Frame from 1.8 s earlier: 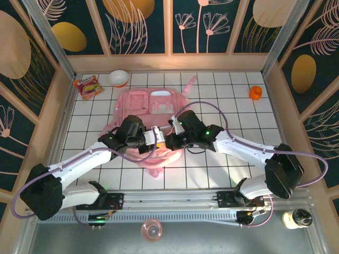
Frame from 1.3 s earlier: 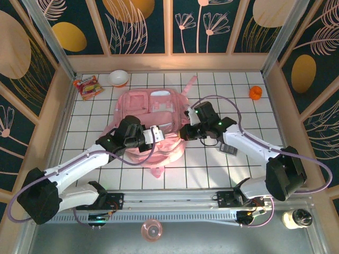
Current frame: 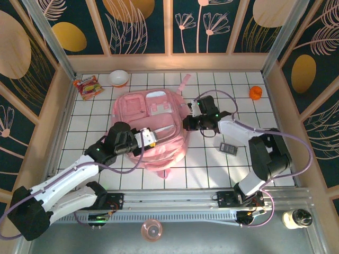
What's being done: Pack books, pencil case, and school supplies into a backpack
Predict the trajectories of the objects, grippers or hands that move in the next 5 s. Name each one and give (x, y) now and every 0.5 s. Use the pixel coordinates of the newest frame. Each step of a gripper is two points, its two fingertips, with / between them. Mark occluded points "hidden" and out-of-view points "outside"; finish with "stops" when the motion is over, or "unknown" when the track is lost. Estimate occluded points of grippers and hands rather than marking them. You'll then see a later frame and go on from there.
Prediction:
pink backpack: (151, 129) (146, 131) (142, 132) (144, 130) (145, 130) (147, 130) (147, 130) (152, 130) (154, 131) stops
robot's left gripper: (151, 134)/(154, 141) (146, 124)/(154, 138) (150, 140)/(153, 149) (150, 143)/(151, 143) (150, 136)/(153, 146) (133, 127)/(139, 143) (135, 135)/(136, 149) (144, 136)/(144, 136) (149, 136)/(149, 136) (150, 137)/(150, 137) (152, 136)/(152, 136)
robot's right gripper: (183, 125)/(183, 125) (167, 142)/(167, 142) (162, 141)/(162, 141) (171, 135)/(171, 135) (174, 130)/(178, 129) (182, 131)/(188, 129) (179, 133)/(186, 128) (189, 124)/(202, 118) (182, 137)/(189, 126) (171, 139)/(173, 126) (170, 140)/(171, 134)

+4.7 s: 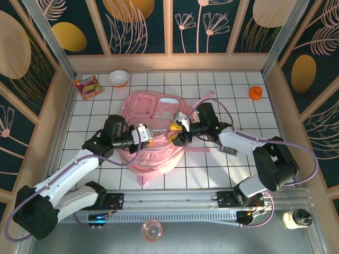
pink backpack: (155, 132) (155, 132) (155, 132) (157, 131) (162, 129) (166, 127) stops
robot's left gripper: (151, 137)/(151, 137) (152, 135)/(152, 135) (152, 135)/(152, 135) (157, 134)/(157, 134) (164, 129)/(164, 129) (165, 125)/(165, 125) (165, 128)/(165, 128) (165, 130)/(165, 130) (164, 130)/(165, 131) (158, 123)/(165, 128) (162, 139)/(168, 140)
robot's right gripper: (169, 140)/(170, 129) (170, 140)/(170, 133) (169, 135)/(170, 133) (171, 135)/(171, 135) (178, 134)/(178, 134) (176, 132)/(176, 132) (179, 129)/(184, 130) (178, 124)/(183, 127) (178, 128)/(178, 128) (174, 128)/(174, 128) (171, 128)/(171, 128)

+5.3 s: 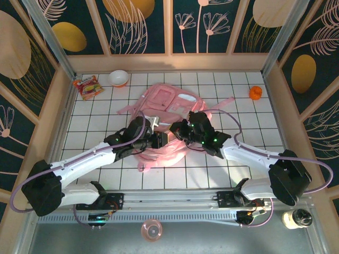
pink backpack: (166, 125) (168, 125) (172, 127) (173, 128) (173, 130) (175, 131) (178, 133) (179, 133) stops
robot's left gripper: (164, 138)/(168, 138) (156, 137)/(157, 137) (156, 138)/(157, 138) (161, 139)/(162, 139) (164, 140)/(164, 140) (162, 137)/(162, 137) (153, 134)/(153, 134) (157, 137)/(157, 137) (157, 135)/(157, 135) (155, 133)/(155, 133) (149, 125)/(156, 128)
robot's right gripper: (170, 128)/(170, 128) (182, 127)/(182, 127) (188, 124)/(194, 125) (180, 129)/(186, 120) (173, 141)/(175, 128) (173, 134)/(173, 133) (183, 130)/(184, 123) (170, 137)/(172, 125) (167, 142)/(168, 129) (171, 132)/(171, 132) (175, 129)/(175, 129)

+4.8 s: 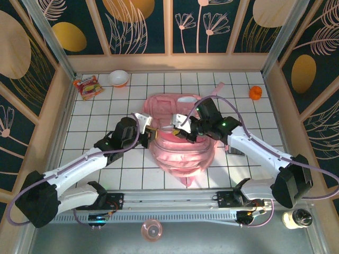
robot's left gripper: (154, 130)/(155, 130) (139, 116)/(153, 124) (145, 115)/(157, 129) (136, 108)/(153, 115) (134, 110)/(152, 115) stops
robot's right gripper: (174, 132)/(174, 132) (169, 132)/(169, 131) (175, 118)/(182, 110) (225, 127)/(235, 134) (232, 143)/(240, 155) (230, 146)/(238, 160) (229, 144)/(234, 156) (230, 145)/(237, 159) (231, 146)/(237, 160) (231, 145)/(237, 159) (233, 148)/(236, 157)

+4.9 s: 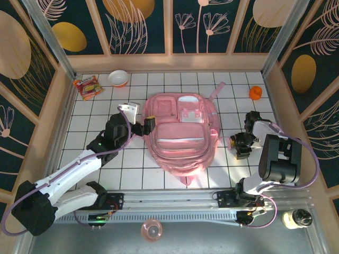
small grey calculator: (240, 147) (243, 146) (245, 141) (244, 133) (240, 127) (236, 126) (235, 125) (234, 125) (231, 127) (216, 134) (193, 143)
robot's left gripper: (135, 112)/(152, 116) (135, 112)/(153, 116) (151, 116)/(164, 125) (170, 128)/(175, 145) (175, 132)/(178, 150) (175, 135)/(178, 151) (177, 131)/(179, 135) (175, 134)/(178, 143) (177, 128)/(177, 129) (177, 119)/(177, 119) (178, 117)/(178, 117)
robot's right gripper: (232, 146)/(236, 157) (235, 151)/(237, 155) (241, 145)/(242, 146) (240, 130)/(241, 132) (235, 127)/(236, 128) (231, 127)/(231, 128) (229, 127)/(230, 128) (228, 127)/(229, 128) (225, 128)/(226, 129) (211, 135)/(212, 136) (189, 144)/(190, 145)

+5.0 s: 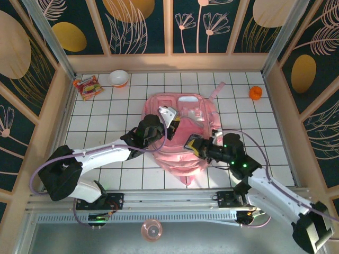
small grey calculator: (193, 143) (187, 136) (191, 130) (191, 132) (186, 129) (183, 128) hidden hidden hidden hidden hidden
robot's left gripper: (178, 117)/(178, 117) (182, 119)/(182, 119) (183, 119)/(183, 119) (183, 119)/(183, 119) (182, 118)/(182, 118) (181, 118)/(181, 118) (174, 113)/(184, 122) (151, 124)/(166, 129) (144, 130)/(159, 132) (148, 132)/(158, 140) (148, 130)/(157, 138)
robot's right gripper: (189, 144)/(189, 146) (183, 136)/(183, 137) (185, 127)/(186, 132) (188, 134)/(189, 135) (180, 128)/(181, 133) (183, 138)/(185, 141) (193, 127)/(196, 130) (194, 127)/(201, 126) (189, 132)/(196, 125) (187, 142)/(189, 131) (184, 149)/(183, 139)

